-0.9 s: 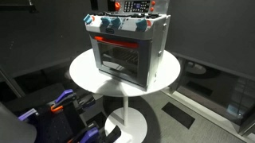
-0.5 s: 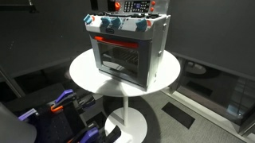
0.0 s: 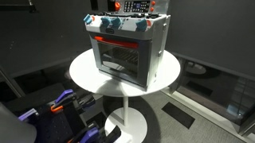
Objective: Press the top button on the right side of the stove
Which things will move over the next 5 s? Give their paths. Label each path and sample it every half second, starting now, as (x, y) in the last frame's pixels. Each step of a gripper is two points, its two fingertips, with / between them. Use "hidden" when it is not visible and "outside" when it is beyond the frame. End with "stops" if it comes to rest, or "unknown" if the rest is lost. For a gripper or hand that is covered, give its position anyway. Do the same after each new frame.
black two-finger gripper: (95, 9)/(112, 10) (101, 7)/(118, 7) outside outside outside (145, 3)/(161, 4) (146, 5)/(161, 5) (146, 5)/(162, 6) (147, 6)/(162, 8) (148, 8)/(163, 9) (149, 9)/(164, 10)

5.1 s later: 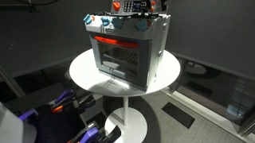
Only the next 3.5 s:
black two-finger gripper: (149, 10)/(164, 11) (150, 10)/(164, 11) (150, 10)/(165, 11) (150, 9)/(164, 11) (148, 7)/(163, 9) (140, 4)/(155, 5) (135, 2)/(151, 3) outside

